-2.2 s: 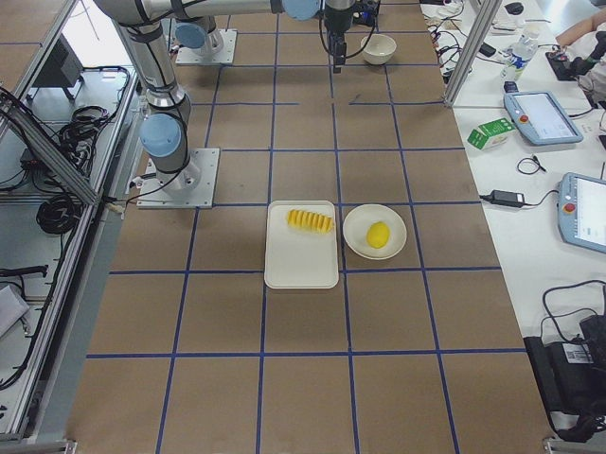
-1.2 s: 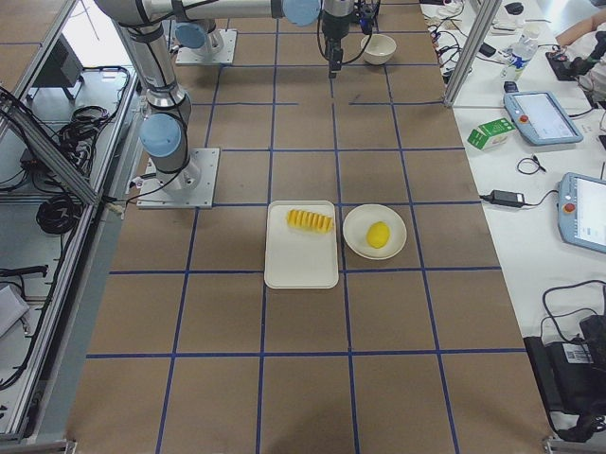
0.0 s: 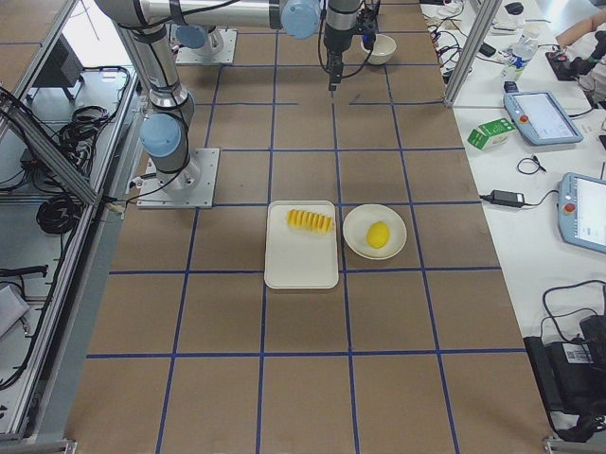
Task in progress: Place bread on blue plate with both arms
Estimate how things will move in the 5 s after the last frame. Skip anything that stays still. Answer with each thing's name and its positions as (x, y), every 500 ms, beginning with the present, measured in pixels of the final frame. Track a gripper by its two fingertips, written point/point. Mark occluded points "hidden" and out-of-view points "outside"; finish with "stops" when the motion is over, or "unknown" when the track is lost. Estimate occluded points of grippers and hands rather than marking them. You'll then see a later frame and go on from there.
yellow ridged bread: (311, 220) (311, 220) (311, 220) (309, 219) (307, 217) (308, 212) (310, 203) (312, 195) (318, 185) (326, 175) (331, 163)
right gripper: (332, 91)/(333, 86) (337, 144)/(338, 139) (342, 198)/(343, 192) (334, 217)/(336, 209) (323, 227)/(325, 218) (320, 225)/(323, 215) (323, 214)/(326, 205) (326, 204)/(329, 196) (332, 193)/(335, 184) (341, 180)/(343, 172) (346, 167)/(348, 159)

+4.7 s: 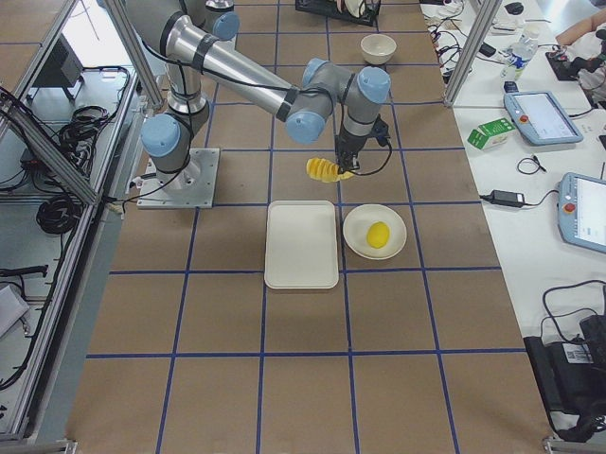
yellow ridged bread: (329, 171) (333, 159) (336, 146) (336, 133) (333, 120) (333, 110) (333, 100) (333, 92) stops
blue plate: hidden hidden (339, 28) (339, 51) (338, 89) (337, 92) (337, 96) stops
right gripper: (345, 175)/(347, 167) (347, 162)/(348, 154) (348, 149)/(350, 141) (347, 136)/(349, 129) (344, 123)/(345, 116) (343, 113)/(345, 107) (342, 103)/(344, 97) (342, 95)/(343, 89) (346, 97)/(347, 91) (354, 96)/(355, 91) (361, 91)/(362, 86)
left gripper: outside outside (321, 26)/(322, 22) (320, 47)/(322, 44) (318, 82)/(321, 80) (320, 76)/(323, 74) (321, 71)/(324, 68) (323, 65)/(326, 62) (324, 65)/(327, 62) (327, 59)/(330, 57) (331, 51)/(334, 48)

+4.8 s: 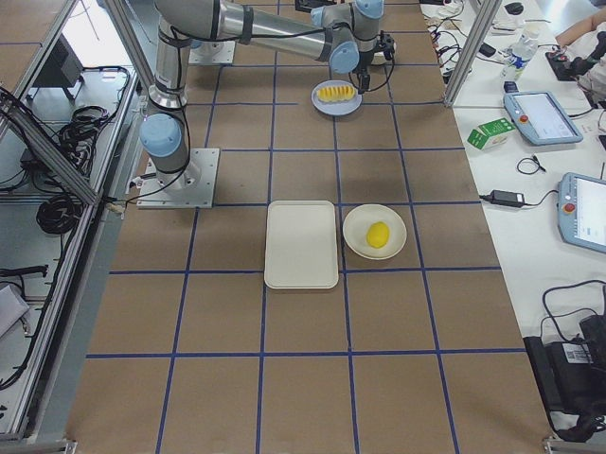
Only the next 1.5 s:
right gripper: (363, 94)/(364, 88) (357, 86)/(358, 81) (352, 83)/(353, 78) (347, 80)/(348, 76)

